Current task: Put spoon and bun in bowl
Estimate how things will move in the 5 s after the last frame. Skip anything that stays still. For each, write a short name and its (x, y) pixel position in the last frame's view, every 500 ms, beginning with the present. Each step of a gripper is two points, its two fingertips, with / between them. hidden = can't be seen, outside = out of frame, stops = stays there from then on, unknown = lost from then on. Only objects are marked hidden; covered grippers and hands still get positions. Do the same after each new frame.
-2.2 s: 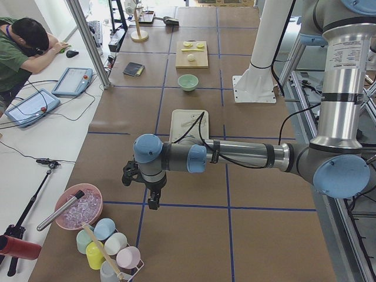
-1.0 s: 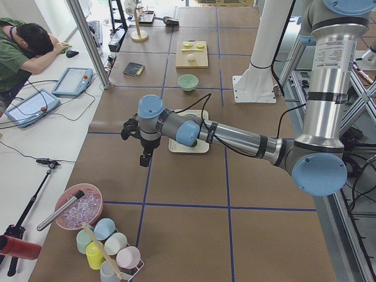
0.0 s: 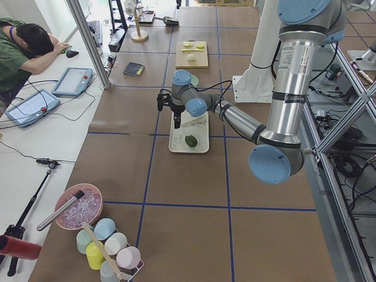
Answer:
white spoon: (192, 122) (192, 122) (192, 122) (192, 122) (192, 122) (192, 120) (192, 118) (187, 105) (181, 92) (177, 84) (174, 82)
left gripper: (177, 129)/(177, 126) (182, 128)/(183, 125) (187, 127)/(188, 125) (188, 127)/(189, 125) (190, 127)/(190, 124) (189, 124)/(190, 122) (189, 121)/(190, 119) (184, 108)/(184, 106) (178, 94)/(179, 93) (173, 86)/(175, 85) (171, 83)/(172, 82)
right gripper: (178, 9)/(179, 7) (177, 13)/(178, 11) (177, 18)/(177, 16) (176, 21)/(177, 19) (176, 25)/(176, 22) (175, 28)/(176, 26) (175, 31)/(176, 29) (180, 40)/(181, 37) (186, 49)/(187, 46) (189, 55)/(190, 52) (190, 58)/(191, 55)

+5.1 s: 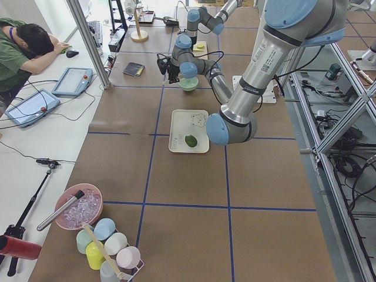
white spoon: (173, 81) (179, 81) (182, 81) (183, 83) (183, 84) hidden hidden hidden hidden (184, 85) (184, 85)
left gripper: (170, 83)/(172, 82) (176, 82)/(177, 81) (179, 83)/(180, 81) (180, 83)/(181, 81) (180, 84)/(181, 82) (172, 93)/(173, 90) (163, 103)/(164, 100) (154, 114)/(156, 112) (146, 130)/(148, 127) (138, 145)/(140, 142) (139, 173)/(141, 170)
right gripper: (190, 58)/(191, 55) (189, 55)/(190, 53) (188, 53)/(189, 50) (186, 51)/(187, 48) (184, 48)/(185, 46) (186, 58)/(186, 55) (188, 69)/(188, 66) (189, 76)/(189, 73) (188, 75)/(188, 72) (186, 74)/(187, 71) (181, 55)/(181, 52)

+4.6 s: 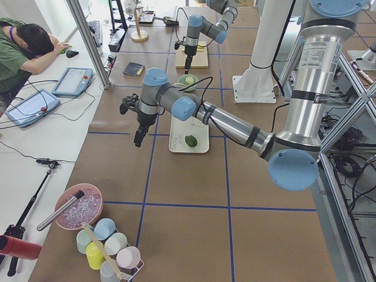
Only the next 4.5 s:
left gripper: (137, 147)/(139, 144) (139, 176)/(141, 173) (145, 189)/(147, 186) (151, 200)/(152, 197) (155, 207)/(156, 204) stops
right gripper: (186, 74)/(187, 71) (180, 53)/(180, 50) (179, 35)/(180, 33) (179, 18)/(179, 16) (179, 8)/(179, 6) outside outside outside outside outside

